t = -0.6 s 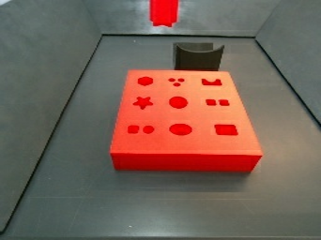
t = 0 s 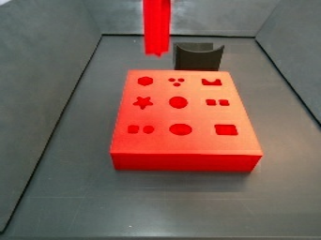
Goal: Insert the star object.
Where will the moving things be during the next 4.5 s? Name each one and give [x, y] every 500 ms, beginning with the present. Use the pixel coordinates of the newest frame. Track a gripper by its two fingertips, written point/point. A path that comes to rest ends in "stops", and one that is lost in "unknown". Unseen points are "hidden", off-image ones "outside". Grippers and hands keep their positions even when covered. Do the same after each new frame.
red star-shaped peg: [156, 23] [147, 42] [140, 58] [146, 65] [143, 73] [140, 77] [140, 80] [139, 88] [140, 96] [140, 103]
gripper: [170, 1]/outside [153, 30]/[131, 25] [150, 52]/[131, 47] [157, 63]/[138, 57] [154, 66]/[136, 60] [150, 73]/[133, 66] [151, 76]/[133, 69] [149, 83]/[132, 76] [149, 93]/[133, 86] [149, 96]/[133, 89]

